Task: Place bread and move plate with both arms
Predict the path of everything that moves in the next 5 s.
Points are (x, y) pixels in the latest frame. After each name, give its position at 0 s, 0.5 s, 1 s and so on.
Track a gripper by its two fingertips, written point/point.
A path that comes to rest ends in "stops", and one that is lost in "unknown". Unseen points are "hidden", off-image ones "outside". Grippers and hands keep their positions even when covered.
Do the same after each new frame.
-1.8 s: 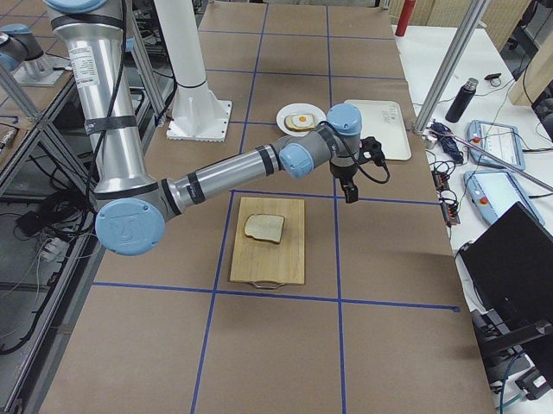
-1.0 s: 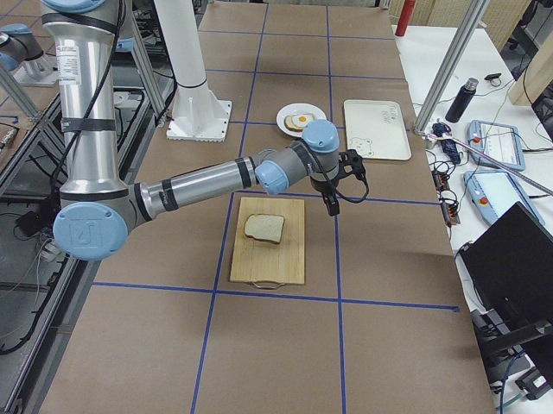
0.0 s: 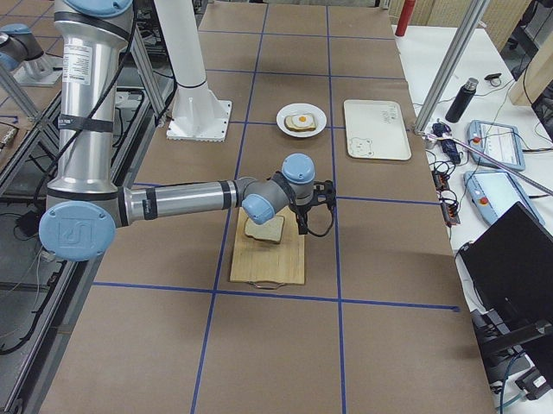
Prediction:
robot's right gripper: (300, 207)/(303, 231) (287, 218)/(287, 242) (274, 225)/(273, 248) (272, 229)/(271, 248) (269, 228)/(269, 246) (269, 235)/(269, 240) (270, 232)/(270, 234) (271, 231)/(271, 231) (271, 228)/(271, 236) stops

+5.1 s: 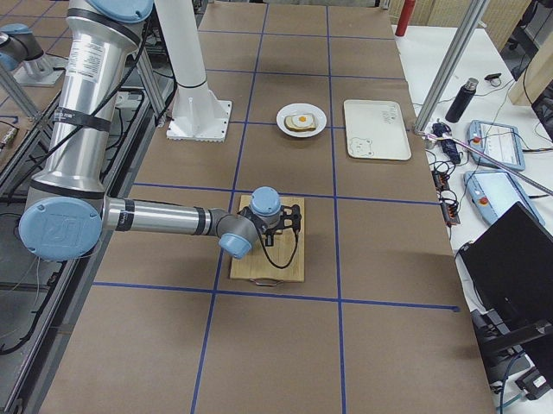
plain bread slice: (265, 223) (274, 210) (282, 196) (291, 182) hidden hidden hidden hidden hidden hidden hidden
robot's right gripper: (271, 229)/(272, 238) (272, 233)/(272, 234) (272, 222)/(272, 224) (292, 186)/(292, 187) (306, 135)/(306, 135) (305, 111)/(305, 111) (305, 114)/(305, 114) (302, 116)/(302, 117) (304, 115)/(305, 116) (306, 116)/(306, 117) (307, 112)/(307, 124)

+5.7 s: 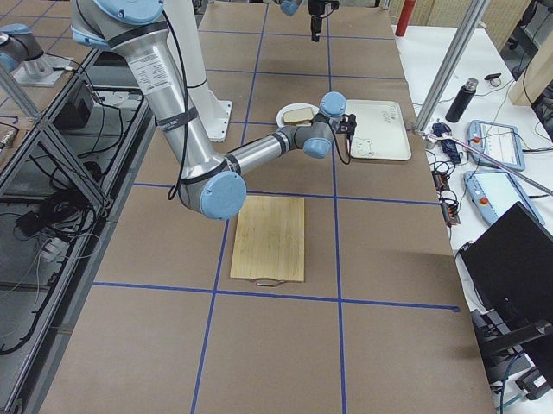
plain bread slice: (298, 116) (298, 116) (298, 116) (298, 116) (298, 116) (298, 116) (298, 116) (299, 116) (300, 116) (302, 114) (313, 112)
white plate with egg toast: (302, 120) (302, 120) (302, 120) (302, 120) (302, 120) (302, 120) (302, 120) (302, 120) (303, 120) (305, 118) (317, 116)
robot's left gripper: (314, 41)/(316, 43) (304, 76)/(309, 77) (304, 86)/(309, 84) (305, 88)/(311, 85) (300, 94)/(308, 88) (297, 100)/(305, 94) (291, 106)/(298, 100) (289, 111)/(296, 106) (291, 112)/(294, 110) (293, 111)/(293, 111) (301, 104)/(301, 104)
robot's right gripper: (322, 128)/(321, 148) (334, 151)/(335, 172) (344, 176)/(348, 199) (347, 193)/(355, 215) (340, 185)/(349, 206) (337, 183)/(346, 204) stops

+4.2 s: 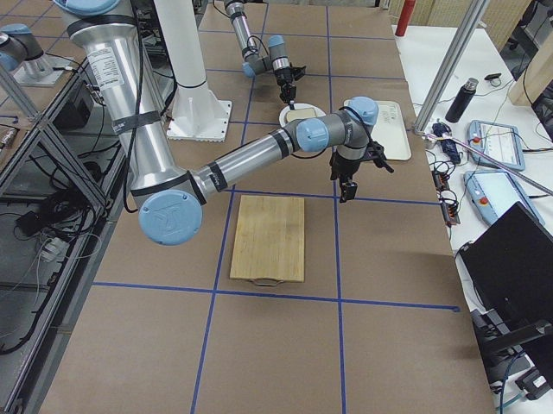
plain bread slice: (301, 116) (303, 113) (326, 112) (352, 112) (372, 112) (372, 115) (371, 118) stops
white plate with egg toast: (303, 120) (306, 117) (329, 115) (355, 114) (376, 116) (376, 119) (375, 122) stops
robot's left gripper: (292, 112)/(293, 111) (294, 108)/(295, 108) (312, 104)/(312, 104) (341, 112)/(342, 111) (355, 116)/(355, 115) (357, 117)/(358, 117) (352, 118)/(363, 108) (346, 106)/(359, 94) (345, 91)/(357, 80) (343, 67)/(353, 60) (348, 32)/(353, 31)
robot's right gripper: (334, 181)/(343, 201) (334, 180)/(343, 201) (334, 180)/(343, 201) (328, 182)/(337, 203) (324, 182)/(332, 203) (324, 183)/(332, 204) (324, 184)/(332, 205) stops

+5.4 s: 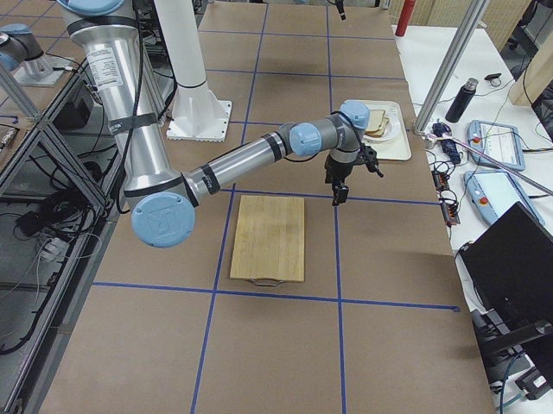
robot's left gripper: (342, 16)/(343, 22) (333, 7)/(331, 15) (324, 9)/(321, 16) (317, 10)/(314, 16) (314, 10)/(310, 17) (314, 10)/(310, 16) (313, 10)/(311, 17) (313, 10)/(313, 17) stops
robot's right gripper: (329, 184)/(336, 205) (336, 192)/(343, 213) (331, 203)/(336, 226) (317, 219)/(322, 243) (311, 228)/(315, 252) (303, 233)/(305, 258) (300, 232)/(303, 257) (301, 231)/(303, 256) (301, 230)/(302, 255) stops

